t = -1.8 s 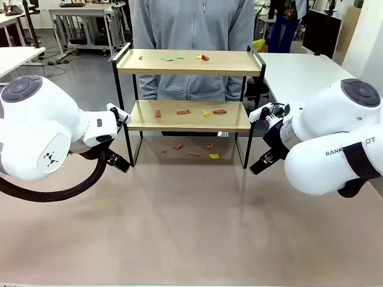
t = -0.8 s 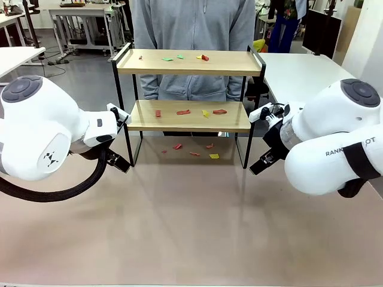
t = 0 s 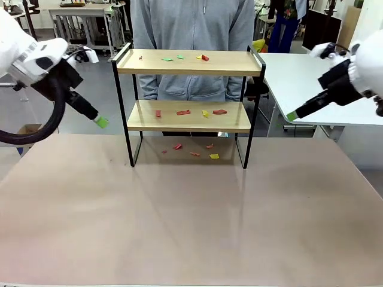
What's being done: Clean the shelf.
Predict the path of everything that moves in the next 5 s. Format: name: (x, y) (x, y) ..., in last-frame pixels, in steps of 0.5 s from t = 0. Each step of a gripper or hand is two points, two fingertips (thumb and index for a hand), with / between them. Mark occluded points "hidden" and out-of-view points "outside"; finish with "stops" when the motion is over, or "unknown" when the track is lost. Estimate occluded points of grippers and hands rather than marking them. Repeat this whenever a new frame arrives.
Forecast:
turquoise microfiber duster: hidden hidden hidden hidden hidden hidden hidden hidden hidden (257, 83) (276, 64)
human hand on the right: outside outside outside outside outside outside outside outside outside (268, 84)/(266, 97) (290, 67)/(287, 81)
robot's left gripper: (104, 126)/(96, 117) (85, 129)/(92, 120) (87, 127)/(94, 117) (86, 118)/(92, 111) (86, 112)/(94, 104) (80, 116)/(89, 103) (73, 109)/(80, 96) (64, 103)/(73, 90) stops
robot's right gripper: (306, 109)/(290, 118) (307, 117)/(305, 131) (305, 122)/(303, 135) (310, 117)/(310, 127) (309, 115)/(315, 124) (317, 109)/(324, 119) (323, 102)/(330, 112) (325, 98)/(332, 108) stops

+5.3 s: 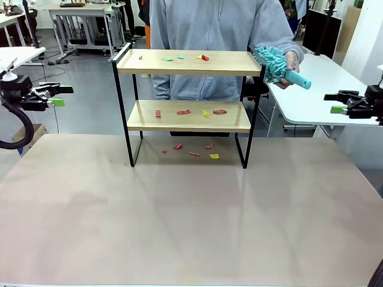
human hand on the right: (290, 69)/(287, 84) (294, 70)/(290, 85) (291, 70)/(287, 85) (286, 70)/(283, 84) (284, 71)/(281, 84) (285, 72)/(281, 85) (284, 73)/(281, 86) (283, 73)/(280, 87) (283, 73)/(279, 87) (283, 72)/(279, 86) (285, 68)/(281, 85)
robot's right gripper: (325, 99)/(332, 109) (325, 99)/(332, 109) (345, 67)/(347, 75) (349, 33)/(339, 39) (327, 43)/(311, 47) (332, 42)/(315, 47) (322, 61)/(298, 66) (313, 77)/(288, 80) (303, 89)/(286, 91) (298, 90)/(290, 91) (299, 85)/(295, 86)

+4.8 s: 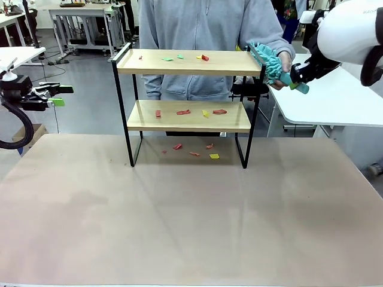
turquoise microfiber duster: (272, 66) (272, 66) (272, 74) (272, 78) (274, 79) (303, 88) (324, 124) (312, 167) (291, 199) stops
human hand on the right: (285, 71)/(281, 85) (285, 64)/(281, 84) (279, 84)/(279, 99) outside outside outside outside outside outside outside outside
robot's right gripper: (299, 87)/(291, 88) (299, 86)/(296, 87) (300, 88)/(296, 89) (300, 89)/(296, 89) (301, 89)/(297, 90) (348, 95)/(344, 96) outside outside (372, 170)/(375, 173) stops

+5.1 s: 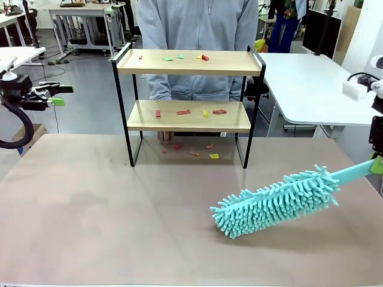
turquoise microfiber duster: (291, 198) (291, 198) (286, 195) (256, 178) (216, 159) (206, 160) (192, 153) (171, 155) (169, 151) (169, 149) (166, 146)
robot's right gripper: (372, 169)/(375, 172) (372, 169)/(375, 172) (372, 169)/(375, 172) (333, 163)/(334, 165) (267, 164)/(265, 166) (269, 164)/(267, 166) (234, 164)/(231, 165) (199, 170)/(195, 171) (184, 166)/(180, 166) (184, 169)/(179, 168) (168, 165)/(163, 164)

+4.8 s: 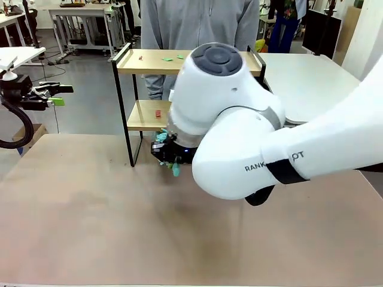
turquoise microfiber duster: (169, 146) (162, 145) (158, 147) (155, 149) (157, 152) (180, 153) (211, 154) (232, 153) (235, 151) (236, 146) (234, 145)
robot's right gripper: (176, 166)/(171, 166) (159, 166)/(154, 165) (145, 174)/(141, 173) (142, 182)/(138, 182) (146, 182)/(142, 181) (178, 184)/(174, 183) (214, 187)/(210, 186) (245, 183)/(241, 182) (243, 183)/(239, 182) (245, 169)/(241, 168) (244, 163)/(240, 162)

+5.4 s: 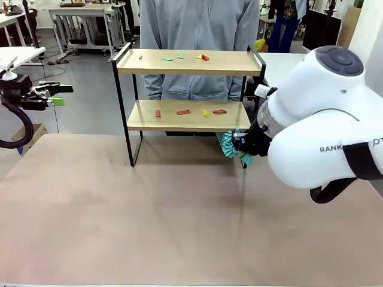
turquoise microfiber duster: (232, 144) (224, 144) (210, 146) (210, 150) (221, 153) (255, 160) (310, 184) (320, 190) stops
human hand on the right: outside outside outside outside outside outside outside outside outside (216, 86)/(219, 90) (203, 38)/(202, 43)
robot's right gripper: (245, 158)/(241, 157) (247, 155)/(242, 155) (247, 151)/(244, 151) (267, 163)/(265, 163) (268, 166)/(267, 167) (331, 160)/(331, 161) outside outside stops

